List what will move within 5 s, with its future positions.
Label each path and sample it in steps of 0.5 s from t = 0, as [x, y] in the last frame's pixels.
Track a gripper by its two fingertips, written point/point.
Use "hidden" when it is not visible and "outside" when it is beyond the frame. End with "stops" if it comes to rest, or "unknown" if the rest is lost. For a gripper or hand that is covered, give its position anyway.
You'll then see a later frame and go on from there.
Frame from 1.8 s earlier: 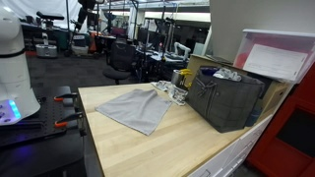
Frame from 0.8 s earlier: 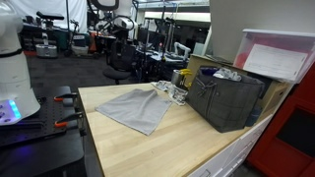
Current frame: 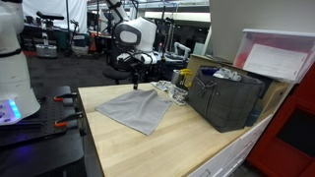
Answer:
gray cloth towel: [137, 110] [137, 110] [137, 110] [137, 110] [137, 110] [137, 110] [137, 109] [136, 108] [135, 106] [136, 102] [141, 97]
gripper: [136, 89]/[140, 82] [140, 106]/[146, 98] [138, 120]/[147, 112] [136, 129]/[145, 120] [137, 134]/[146, 123] [141, 136]/[150, 124] [145, 135]/[151, 127] [146, 128]/[147, 127] [138, 117]/[139, 117] [145, 99]/[145, 98] [155, 82]/[155, 82]

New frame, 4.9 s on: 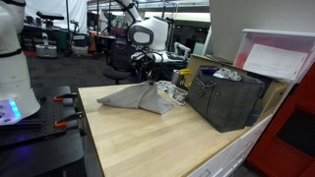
gray cloth towel: [138, 98] [145, 96] [148, 97] [149, 97] [148, 99] stops
gripper: [152, 85]/[152, 85] [160, 79]/[160, 79] [163, 82]/[164, 82] [168, 84]/[169, 84] [168, 84]/[172, 81] [159, 85]/[166, 80] [137, 90]/[143, 84] [128, 97]/[134, 91] [124, 98]/[130, 91] [123, 98]/[128, 92] [121, 100]/[125, 96]

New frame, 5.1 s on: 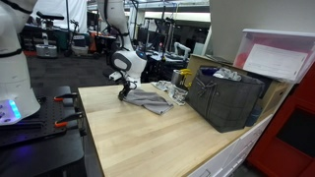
gripper: [121, 100]/[125, 96] [123, 99]/[127, 95] [125, 97]/[129, 93] [126, 97]/[128, 95] [124, 100]/[127, 95] [124, 100]/[126, 97] [125, 98]/[125, 98] [128, 94]/[128, 94] [135, 85]/[135, 84] [141, 77]/[141, 77] [143, 74]/[143, 74]

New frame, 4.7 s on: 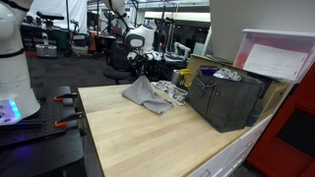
gray cloth towel: [146, 96] [147, 97] [148, 100] [148, 100] [148, 100] [148, 100] [148, 100] [148, 100] [148, 103] [147, 110] [146, 117]
gripper: [143, 75]/[143, 75] [143, 74]/[143, 74] [143, 75]/[144, 71] [148, 84]/[149, 77] [154, 94]/[158, 87] [155, 102]/[160, 95] [153, 110]/[158, 103] [155, 113]/[158, 109] [157, 111]/[158, 110] [154, 118]/[154, 118] [141, 130]/[143, 129]

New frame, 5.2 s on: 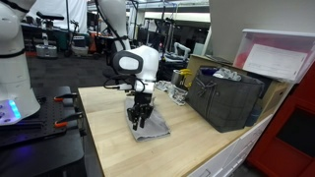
gray cloth towel: [146, 120] [146, 120] [146, 120] [146, 120] [146, 120] [146, 120] [146, 120] [144, 117] [142, 113] [138, 103] [137, 99]
gripper: [136, 129]/[142, 127] [138, 109]/[150, 104] [139, 88]/[145, 82] [138, 90]/[140, 85] [140, 98]/[139, 93] [139, 102]/[136, 96] [137, 102]/[135, 98] [137, 102]/[136, 100] [137, 98]/[136, 98] [134, 84]/[134, 84] [137, 80]/[137, 80]

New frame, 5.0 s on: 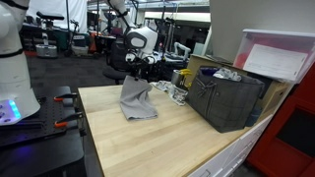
gray cloth towel: [137, 99] [140, 102] [140, 105] [139, 109] stops
gripper: [137, 80]/[137, 80] [146, 89]/[146, 88] [147, 97]/[147, 97] [144, 108]/[145, 105] [147, 105]/[150, 99] [140, 98]/[144, 92] [134, 98]/[139, 91] [123, 104]/[129, 98] [121, 112]/[129, 105] [125, 118]/[133, 111] [128, 120]/[133, 116]

